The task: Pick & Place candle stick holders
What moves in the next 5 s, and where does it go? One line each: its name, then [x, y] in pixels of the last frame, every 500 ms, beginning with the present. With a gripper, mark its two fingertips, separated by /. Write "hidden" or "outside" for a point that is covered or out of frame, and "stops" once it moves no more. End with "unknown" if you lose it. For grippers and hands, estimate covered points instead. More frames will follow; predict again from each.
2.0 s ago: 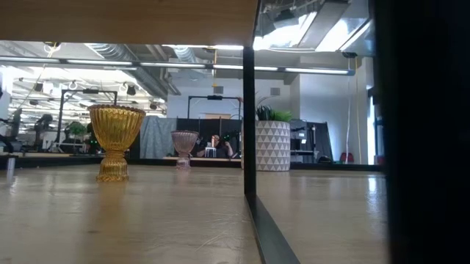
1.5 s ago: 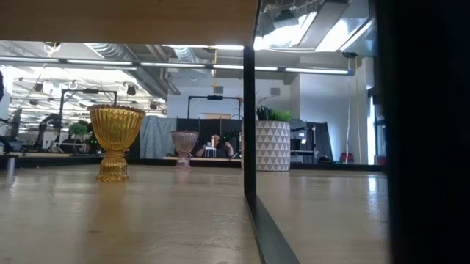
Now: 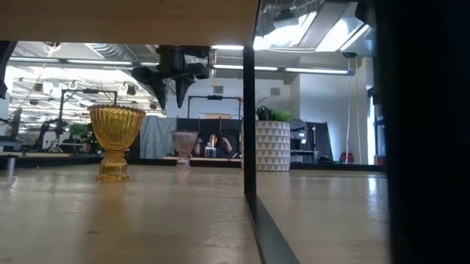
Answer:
black robot gripper: [164, 110]/[180, 108] [154, 124]/[172, 123] [172, 127]/[189, 120] [168, 128]/[185, 123] [165, 129]/[182, 126] [170, 112]/[184, 106] [171, 107]/[177, 103] [173, 120]/[175, 118] [179, 133]/[182, 132] [183, 136]/[185, 136] [187, 135]/[189, 133]

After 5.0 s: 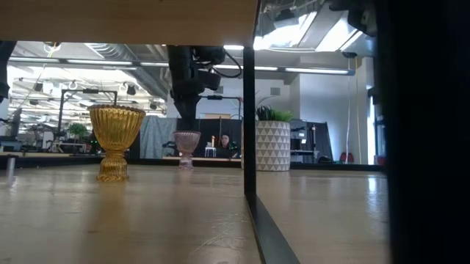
pink glass candle holder: [187, 150] [187, 150] [184, 148] [182, 129] [185, 104] hidden hidden hidden hidden hidden hidden
black robot gripper: [187, 135]/[189, 133] [185, 140]/[188, 140] [184, 139]/[187, 140] [183, 119]/[186, 119] [184, 92]/[189, 91] outside outside outside outside outside outside

